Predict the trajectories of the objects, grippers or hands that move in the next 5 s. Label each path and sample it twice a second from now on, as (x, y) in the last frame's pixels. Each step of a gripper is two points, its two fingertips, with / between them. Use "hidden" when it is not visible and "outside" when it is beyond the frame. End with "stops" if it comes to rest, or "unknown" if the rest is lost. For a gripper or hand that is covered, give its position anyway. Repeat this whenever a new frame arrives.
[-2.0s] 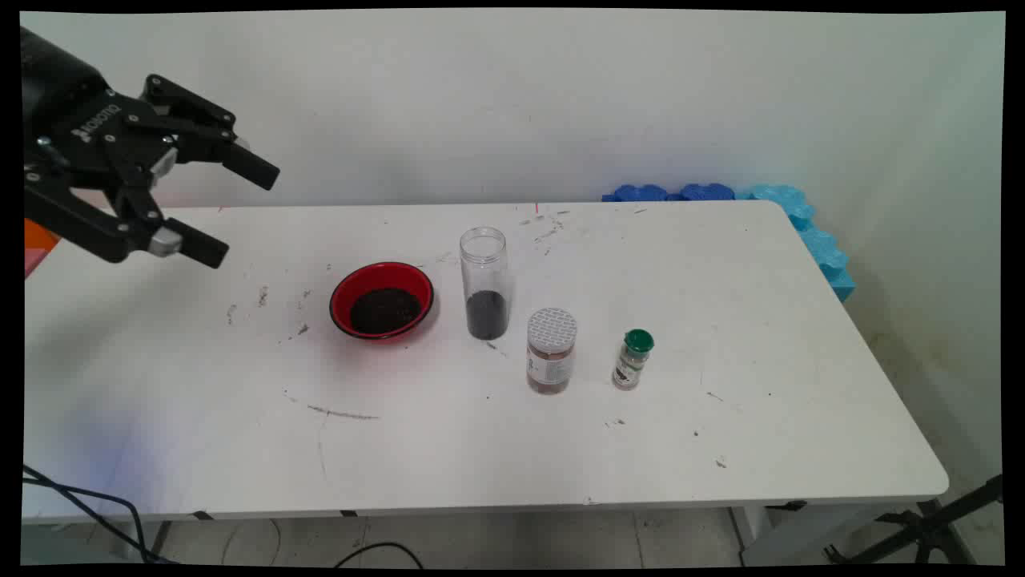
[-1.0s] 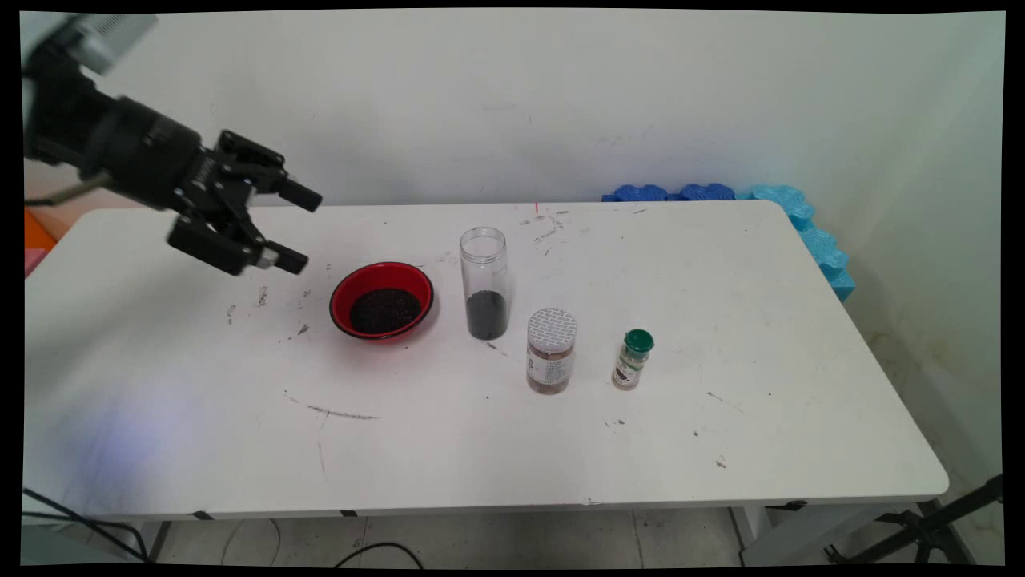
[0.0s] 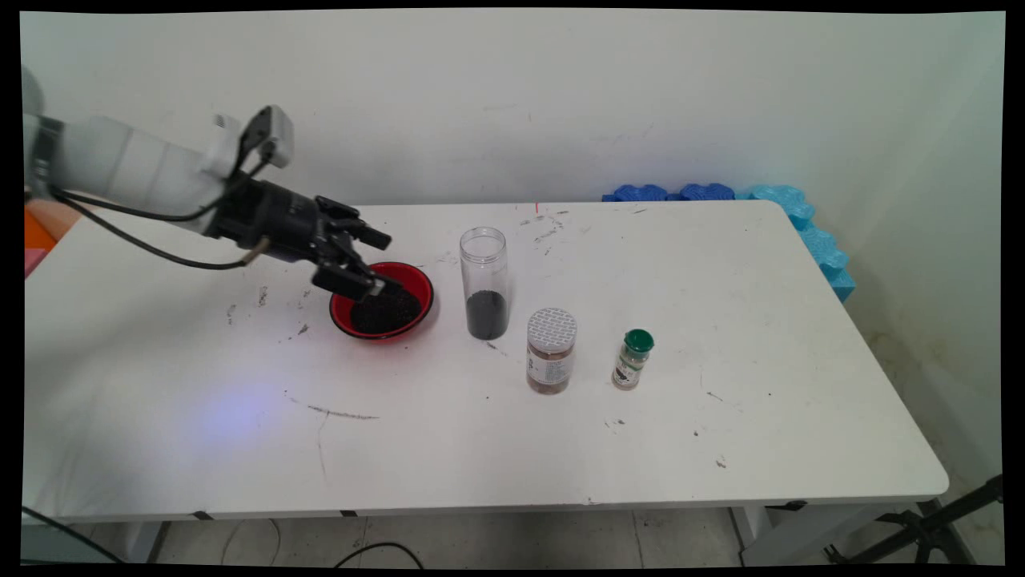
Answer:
tall clear plastic jar: (485, 285) (485, 285) (485, 285) (485, 285) (485, 285) (485, 285) (486, 283) (481, 274) (458, 253) (425, 236) (392, 228)
black two-finger gripper: (381, 288)/(389, 242) (413, 288)/(411, 244) (445, 288)/(434, 247) (470, 288)/(453, 249) (482, 288)/(466, 251) (491, 288)/(477, 252) (496, 283)/(484, 252) (492, 270)/(481, 246) (468, 248)/(458, 225) (433, 229)/(426, 206) (398, 220)/(392, 195)

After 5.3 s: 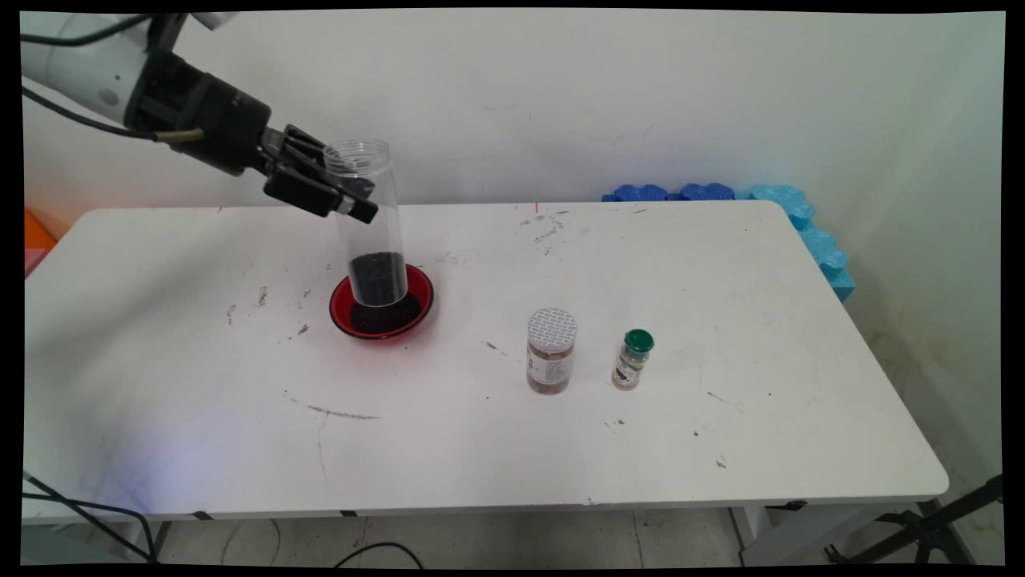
tall clear plastic jar: (370, 223) (363, 245) (357, 267) (353, 288) (355, 307) (361, 318) (371, 320) (380, 316) (389, 312) (398, 298) (403, 287)
black two-finger gripper: (375, 213)/(370, 188) (371, 230)/(366, 209) (366, 247)/(363, 231) (364, 263)/(359, 253) (367, 278)/(357, 277) (375, 286)/(356, 295) (384, 283)/(357, 305) (390, 277)/(358, 309) (394, 272)/(360, 312) (398, 262)/(363, 304) (400, 254)/(367, 298)

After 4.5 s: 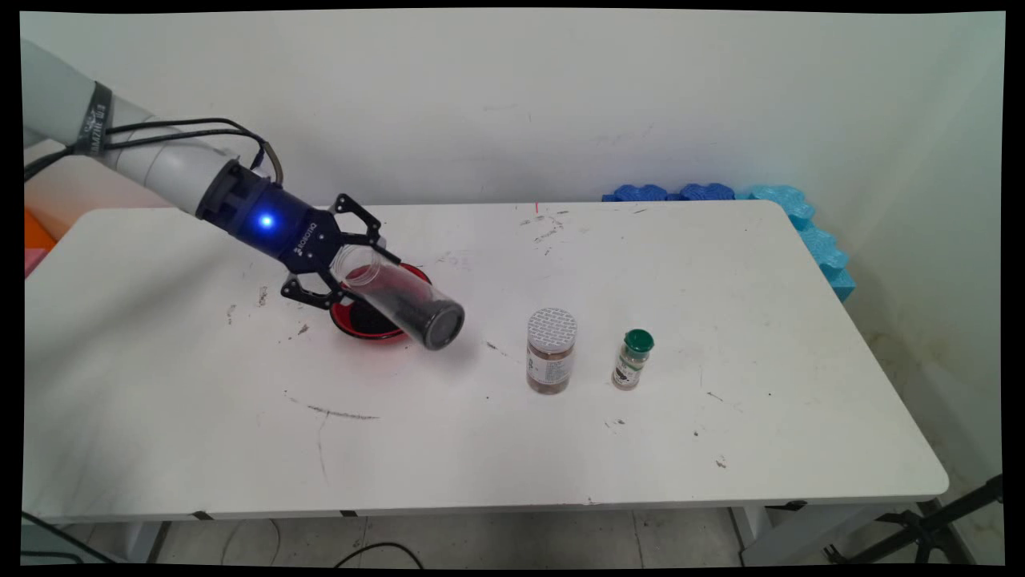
tall clear plastic jar: (399, 297) (404, 286) (408, 276) (410, 269) (414, 263) (416, 252) (419, 242) (421, 234) (424, 227) (429, 216) (431, 211)
black two-finger gripper: (399, 261)/(364, 303) (400, 253)/(367, 298) (400, 245)/(370, 293) (399, 244)/(373, 291) (401, 240)/(378, 286) (403, 231)/(383, 279) (404, 223)/(387, 272) (406, 218)/(390, 267) (411, 211)/(396, 261) (416, 203)/(405, 251) (418, 198)/(408, 246)

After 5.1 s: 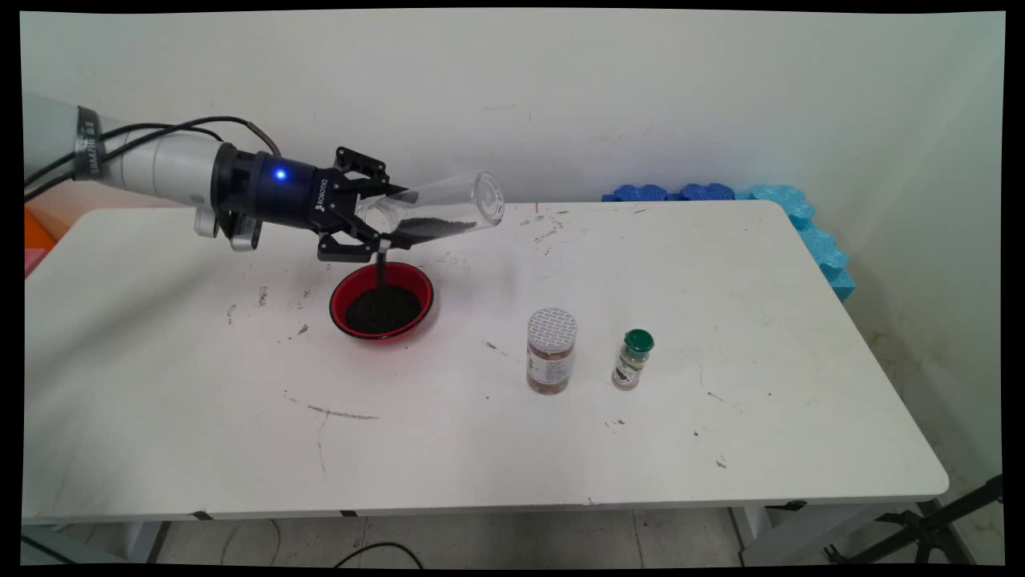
tall clear plastic jar: (431, 210) (431, 206) (432, 200) (431, 193) (426, 195) (422, 206) (421, 216) (420, 224) (419, 232) (412, 245) (406, 257)
black two-finger gripper: (418, 197)/(408, 245) (417, 195)/(408, 243) (417, 190)/(411, 237) (416, 185)/(412, 232) (410, 187)/(407, 234) (407, 199)/(404, 244) (406, 209)/(403, 254) (406, 217)/(403, 261) (405, 225)/(400, 268) (402, 226)/(388, 272) (399, 227)/(377, 274)

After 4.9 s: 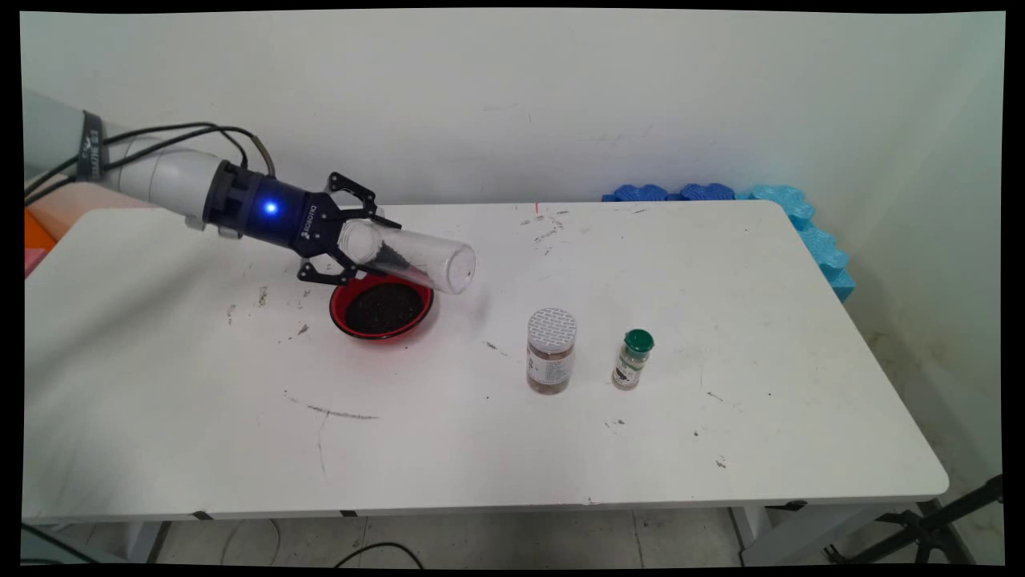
tall clear plastic jar: (407, 256) (403, 262) (403, 259) (411, 242) (418, 225) (431, 207) (446, 195) (460, 194) (466, 211) (472, 236) (477, 247)
black two-finger gripper: (399, 228)/(376, 276) (401, 222)/(377, 263) (407, 215)/(385, 246) (418, 208)/(402, 223) (429, 200)/(419, 200) (442, 192)/(435, 178) (455, 189)/(448, 165) (468, 193)/(460, 164) (475, 213)/(466, 182) (480, 237)/(471, 205) (485, 245)/(476, 214)

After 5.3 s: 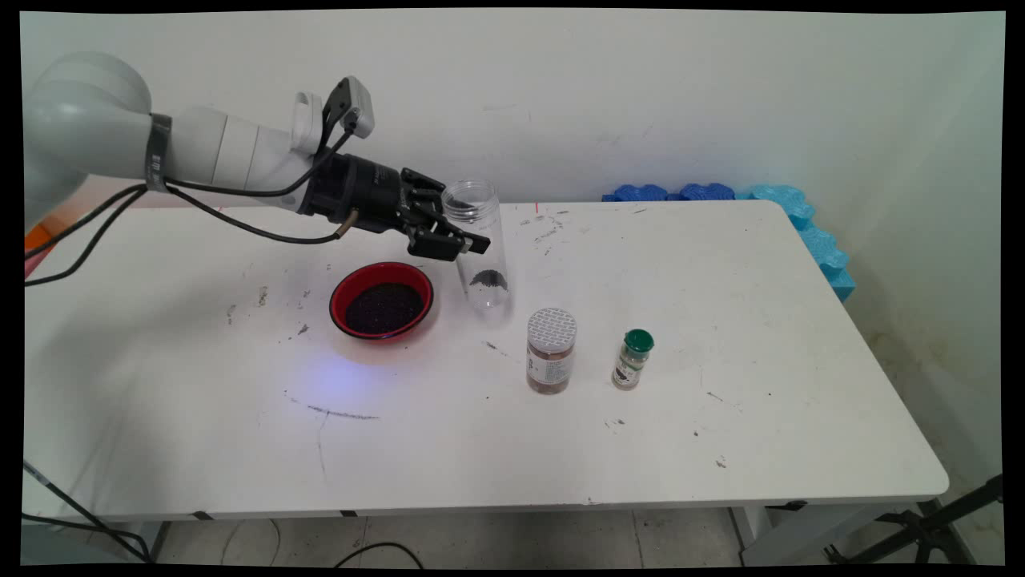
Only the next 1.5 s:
tall clear plastic jar: (481, 248) (482, 257) (481, 274) (481, 285)
black two-finger gripper: (489, 245)/(479, 215) (490, 253)/(480, 222) (489, 272)/(479, 242) (491, 284)/(482, 254)

